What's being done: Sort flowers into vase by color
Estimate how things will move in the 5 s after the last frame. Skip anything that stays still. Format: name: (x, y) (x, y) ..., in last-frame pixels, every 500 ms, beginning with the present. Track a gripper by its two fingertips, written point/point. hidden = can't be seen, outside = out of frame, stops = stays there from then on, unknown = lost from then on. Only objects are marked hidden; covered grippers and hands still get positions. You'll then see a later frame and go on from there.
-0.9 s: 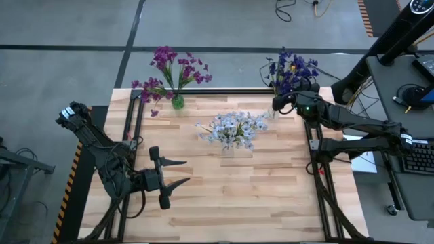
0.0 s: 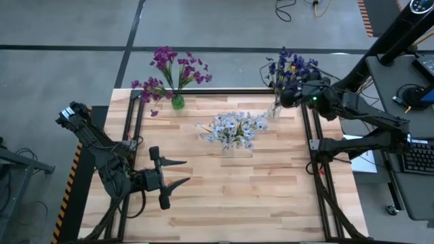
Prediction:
robot's left gripper: (187, 163)/(190, 177) (187, 163)/(190, 177) (187, 164)/(190, 178) (179, 152)/(179, 167) (161, 136)/(160, 150) (150, 134)/(149, 147) (163, 146)/(161, 158) (169, 154)/(167, 165) (171, 155)/(168, 167) stops
robot's right gripper: (284, 85)/(298, 80) (290, 80)/(304, 75) (276, 104)/(282, 91) (278, 126)/(280, 108) (278, 129)/(280, 110) (289, 137)/(288, 119) (282, 147)/(281, 130) (276, 158)/(275, 141) stops

